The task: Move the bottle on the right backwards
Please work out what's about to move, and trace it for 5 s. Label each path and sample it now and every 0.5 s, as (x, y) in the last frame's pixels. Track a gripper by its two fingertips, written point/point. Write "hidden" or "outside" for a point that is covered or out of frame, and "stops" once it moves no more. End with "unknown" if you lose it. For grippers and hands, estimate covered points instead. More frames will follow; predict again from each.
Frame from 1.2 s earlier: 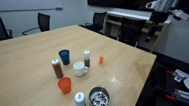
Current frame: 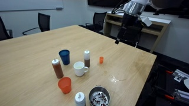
gripper: (119, 39)/(116, 43) (119, 41)/(117, 44) (113, 46)/(107, 48) (102, 46)/(93, 47) (102, 46)/(93, 46) (99, 49)/(89, 47) (96, 51)/(86, 46) (91, 54)/(82, 48) (91, 57)/(82, 51) (91, 59)/(83, 54) (89, 59)/(84, 56)

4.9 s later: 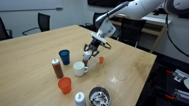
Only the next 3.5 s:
half-full squeeze bottle: (86, 59) (87, 58) (92, 53) (105, 60) (117, 67) (125, 68) (127, 71) (125, 73)
gripper: (89, 59)/(84, 56) (88, 58)/(84, 55) (95, 53)/(89, 51) (105, 51)/(98, 50) (119, 65)/(115, 65) (127, 64)/(124, 66) (128, 68)/(125, 71) (127, 69)/(124, 72)

